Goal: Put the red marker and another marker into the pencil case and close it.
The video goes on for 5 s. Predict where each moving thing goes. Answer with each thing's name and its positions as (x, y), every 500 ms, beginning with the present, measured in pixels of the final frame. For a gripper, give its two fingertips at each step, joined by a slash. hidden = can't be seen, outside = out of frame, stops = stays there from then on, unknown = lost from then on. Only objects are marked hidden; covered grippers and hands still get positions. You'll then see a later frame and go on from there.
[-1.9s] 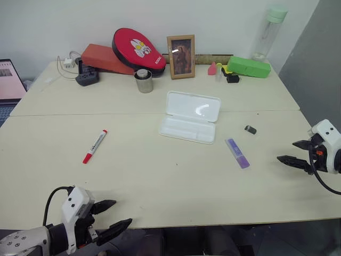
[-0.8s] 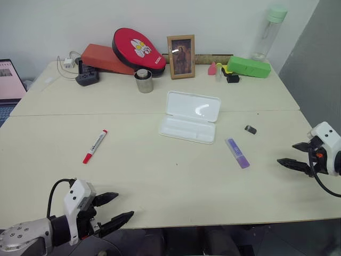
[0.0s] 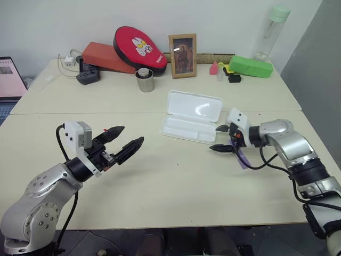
white plastic pencil case: (191, 117) (191, 117) (191, 118) (174, 125) (163, 136) (163, 135) (163, 134) stops
red and white marker: (95, 147) (95, 147) (95, 147) (94, 147) (93, 147) (93, 147) (93, 147) (93, 147) (93, 147) (99, 146) (123, 145)
left gripper: (125, 127)/(144, 137) (141, 138)/(157, 155) (142, 137)/(158, 156) (132, 143)/(149, 162) (124, 149)/(141, 168) (125, 147)/(141, 167) (104, 139)/(123, 152) (90, 138)/(111, 145) (89, 144)/(106, 145) (98, 145)/(103, 146) (123, 143)/(127, 147)
right gripper: (215, 129)/(209, 147) (202, 139)/(200, 148) (200, 139)/(198, 144) (190, 146)/(189, 151) (182, 157)/(181, 161) (179, 156)/(179, 160) (169, 135)/(170, 156) (169, 121)/(168, 148) (177, 115)/(173, 141) (183, 113)/(179, 138) (200, 114)/(196, 140)

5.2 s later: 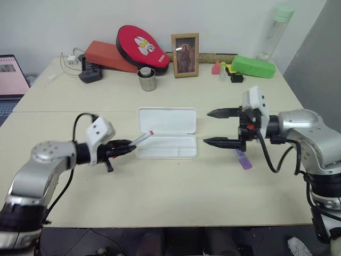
red and white marker: (133, 145) (163, 135) (160, 142) (161, 139) stops
purple highlighter marker: (240, 155) (238, 154) (238, 154) (238, 154) (238, 154) (238, 154) (237, 153) (228, 153) (181, 151) (152, 149) (149, 149)
left gripper: (133, 142)/(136, 147) (163, 132)/(165, 138) (160, 140)/(161, 145) (161, 136)/(163, 141) (164, 130)/(164, 144) (192, 118)/(192, 144) (193, 119)/(194, 145) (185, 120)/(187, 146) (139, 135)/(148, 159) (110, 148)/(124, 170) (111, 148)/(127, 170)
right gripper: (207, 114)/(203, 140) (220, 115)/(212, 140) (225, 114)/(215, 139) (225, 115)/(215, 139) (226, 114)/(215, 138) (242, 139)/(225, 151) (242, 147)/(231, 156) (231, 151)/(225, 157) (184, 148)/(181, 157) (155, 145)/(154, 155) (152, 145)/(152, 154)

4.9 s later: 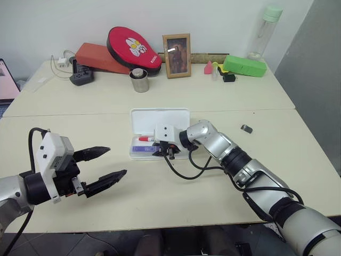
small black eraser: (247, 129) (247, 129) (247, 129) hidden (247, 129) (247, 129) (245, 126) (196, 139) (184, 148) (183, 153) (183, 153)
left gripper: (111, 149)/(127, 171) (110, 147)/(127, 168) (112, 146)/(128, 168) (144, 126)/(158, 147) (184, 116)/(194, 139) (192, 115)/(202, 139) (188, 116)/(197, 139) (144, 135)/(153, 157) (139, 134)/(149, 157) (137, 132)/(149, 155) (120, 124)/(135, 143)
right gripper: (152, 145)/(152, 155) (152, 143)/(152, 153) (151, 137)/(151, 158) (198, 117)/(191, 137) (240, 116)/(229, 131) (245, 124)/(239, 132) (243, 123)/(239, 127) (192, 137)/(191, 141) (178, 146)/(178, 150) (178, 141)/(177, 156) (181, 101)/(176, 114)

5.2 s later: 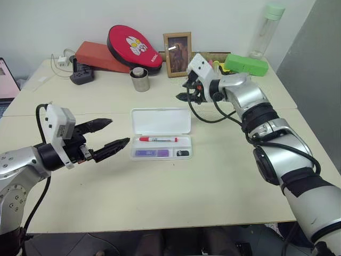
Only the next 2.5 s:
white plastic pencil case: (160, 134) (160, 134) (158, 136) (156, 141) (154, 147) (153, 152)
left gripper: (113, 121)/(130, 139) (106, 122)/(124, 139) (105, 122)/(124, 140) (106, 126)/(125, 144) (108, 130)/(125, 149) (109, 134)/(125, 154)
right gripper: (182, 85)/(176, 97) (181, 99)/(179, 102) (178, 105)/(177, 108) (173, 118)/(172, 121) (167, 133)/(166, 136) (163, 144)/(162, 147)

